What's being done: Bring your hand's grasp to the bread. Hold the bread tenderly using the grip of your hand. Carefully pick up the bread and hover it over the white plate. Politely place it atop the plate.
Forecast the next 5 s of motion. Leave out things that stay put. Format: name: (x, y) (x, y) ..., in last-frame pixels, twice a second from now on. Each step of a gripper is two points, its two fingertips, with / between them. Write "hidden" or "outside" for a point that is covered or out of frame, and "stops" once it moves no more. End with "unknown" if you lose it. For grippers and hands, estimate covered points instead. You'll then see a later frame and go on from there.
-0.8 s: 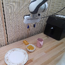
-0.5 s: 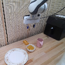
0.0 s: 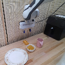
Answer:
golden bread loaf: (26, 43) (26, 43) (26, 43) (26, 43) (26, 42) (26, 40) (24, 36) (22, 36) (19, 40) (16, 47) (15, 52)
gripper: (30, 31)/(25, 32) (29, 35)/(24, 37) (30, 39)/(25, 40) (29, 43)/(25, 44) (29, 43)/(25, 44) (28, 42)/(25, 43) (26, 35)/(23, 36) (24, 34)/(21, 36) (20, 39)/(17, 40) (17, 45)/(13, 47) (16, 54)/(12, 57)

